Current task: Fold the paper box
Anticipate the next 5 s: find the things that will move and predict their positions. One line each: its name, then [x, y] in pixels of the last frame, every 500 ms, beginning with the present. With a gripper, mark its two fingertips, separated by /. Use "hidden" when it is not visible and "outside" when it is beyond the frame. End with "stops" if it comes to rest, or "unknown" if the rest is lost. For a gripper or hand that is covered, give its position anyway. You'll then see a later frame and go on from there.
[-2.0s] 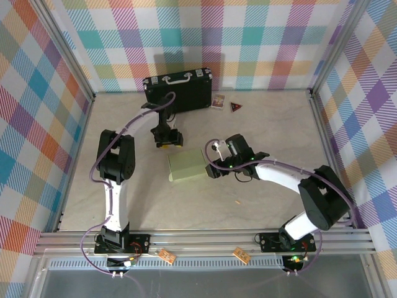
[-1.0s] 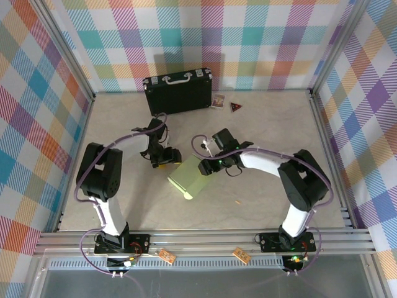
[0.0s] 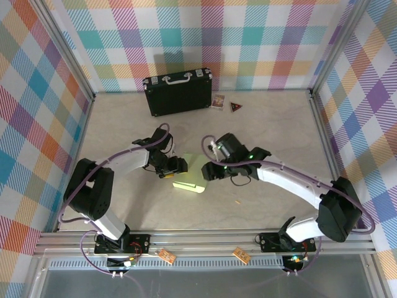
robot's right gripper: [204, 174]/[215, 171] [204, 201]/[210, 185] [201, 192]/[205, 182] [203, 191]/[207, 177] [207, 188]/[210, 179] [207, 187]/[209, 178] [205, 187]/[207, 181] [200, 186]/[204, 178] [217, 155]/[223, 152] [206, 194]/[211, 183] [206, 192]/[211, 182]

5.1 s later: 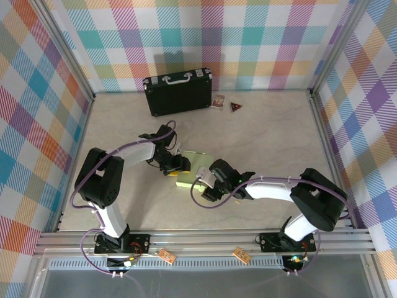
robot's right gripper: [203, 193]/[209, 181] [207, 186]/[210, 180] [209, 184]/[211, 179] [206, 187]/[211, 175] [208, 185]/[211, 177] [206, 185]/[207, 182] [199, 187]/[201, 184] [208, 165]/[217, 158] [211, 156]/[213, 156] [203, 167]/[203, 167] [205, 162]/[208, 163]

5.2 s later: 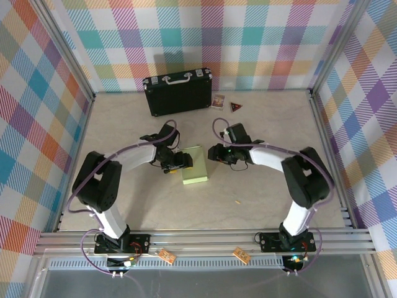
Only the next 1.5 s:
robot's left gripper: [177, 170]/[189, 166] [141, 147]/[159, 145] [119, 156]/[142, 153] [123, 148]/[144, 146]
robot's right gripper: [209, 156]/[216, 158] [239, 150]/[254, 149] [258, 154]/[278, 152] [266, 144]/[287, 145]

